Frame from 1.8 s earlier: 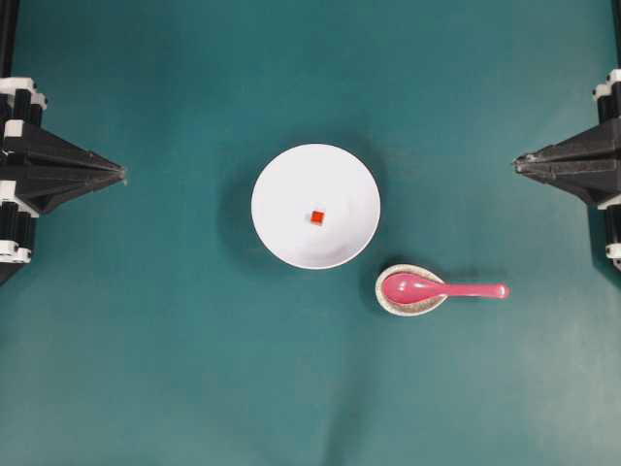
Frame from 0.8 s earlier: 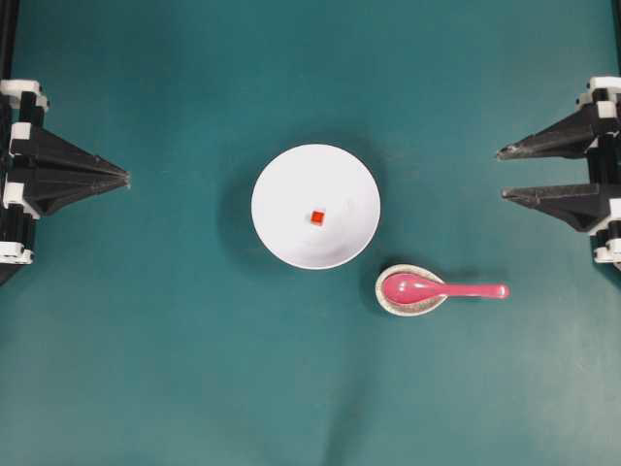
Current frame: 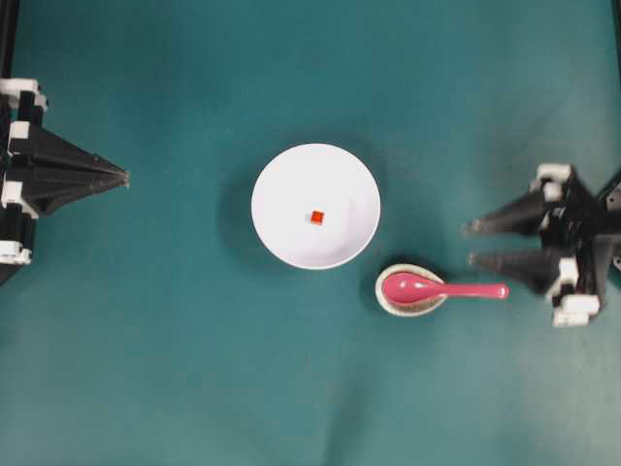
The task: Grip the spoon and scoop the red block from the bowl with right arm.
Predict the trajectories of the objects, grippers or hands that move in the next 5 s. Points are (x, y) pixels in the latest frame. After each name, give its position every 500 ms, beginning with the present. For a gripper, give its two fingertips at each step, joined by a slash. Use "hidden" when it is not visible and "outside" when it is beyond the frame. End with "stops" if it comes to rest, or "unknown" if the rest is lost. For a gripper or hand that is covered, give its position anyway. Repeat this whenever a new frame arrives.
pink spoon: (442, 288) (442, 288) (442, 288) (442, 288) (442, 288) (436, 289) (403, 255) (376, 237) (350, 226) (360, 213) (342, 210)
red block: (317, 217) (317, 217) (317, 217) (317, 217) (317, 217) (317, 217) (317, 217) (317, 217) (317, 217) (317, 217) (303, 210)
robot's left gripper: (120, 176)/(119, 186) (120, 175)/(119, 184) (120, 167)/(120, 176) (121, 160)/(121, 170) stops
robot's right gripper: (482, 272)/(474, 215) (482, 299)/(482, 247) (485, 311)/(484, 260) (478, 311)/(478, 261) (477, 304)/(477, 268) (473, 307)/(473, 272) (446, 279)/(447, 242) (412, 228)/(413, 196) (368, 232)/(377, 202) (376, 216)/(385, 184) (356, 218)/(364, 187)

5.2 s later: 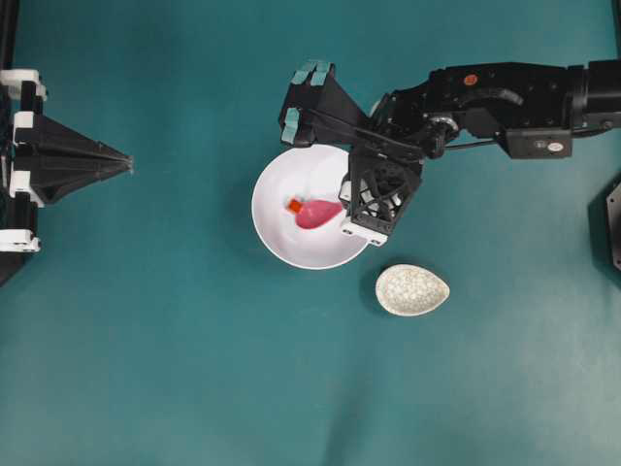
pink spoon: (331, 209) (320, 199) (317, 200) (335, 202) (331, 200) (321, 198) (321, 198) (335, 201) (349, 204) (342, 193) (347, 179)
red block: (294, 206) (281, 196) (277, 196) (282, 198) (279, 196) (273, 194) (276, 194) (291, 198) (306, 202) (297, 192) (304, 179)
robot's right gripper: (347, 217)/(356, 185) (336, 206)/(345, 174) (334, 206)/(344, 175) (353, 211)/(362, 179) (359, 213)/(368, 182) (348, 213)/(357, 183) (335, 207)/(344, 176) (359, 223)/(367, 192) (377, 220)/(384, 189) (363, 210)/(370, 176) (390, 195)/(394, 155)

